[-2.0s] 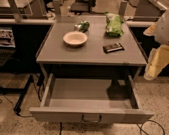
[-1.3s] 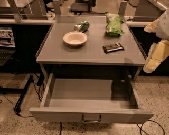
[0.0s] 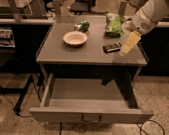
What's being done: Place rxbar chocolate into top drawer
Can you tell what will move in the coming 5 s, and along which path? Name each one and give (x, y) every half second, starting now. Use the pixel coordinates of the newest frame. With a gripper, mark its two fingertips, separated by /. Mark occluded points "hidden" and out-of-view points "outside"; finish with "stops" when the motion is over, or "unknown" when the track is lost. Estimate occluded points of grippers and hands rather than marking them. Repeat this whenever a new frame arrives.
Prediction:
robot gripper: (122, 54)/(125, 28) (120, 56)/(125, 31) (118, 55)/(124, 32) (116, 53)/(123, 32) (114, 55)/(120, 36) (112, 56)/(118, 39) (112, 56)/(118, 39) (112, 55)/(117, 40) (112, 54)/(116, 42) stops

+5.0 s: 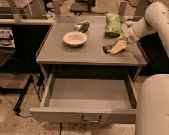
dark chocolate rxbar: (114, 48) (115, 47) (116, 47) (118, 49) (122, 57) (124, 61) (125, 64) (127, 68) (128, 79) (126, 87) (118, 83)
robot gripper: (111, 53)/(115, 42) (113, 51)/(115, 42) (115, 50)/(116, 42) (117, 52)/(117, 44) (121, 60)/(122, 52) (123, 66)/(125, 57) (124, 68)/(127, 60) (126, 73)/(129, 65) (127, 84)/(131, 75) (125, 92)/(130, 83) (117, 87)/(121, 80)

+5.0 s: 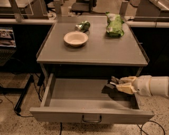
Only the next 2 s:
dark chocolate rxbar: (118, 83) (114, 83) (113, 84) (112, 84) (110, 86)
robot gripper: (117, 87)/(121, 80) (113, 86)/(117, 79) (111, 86)/(115, 81) (111, 87)/(115, 81) (111, 88)/(115, 82)

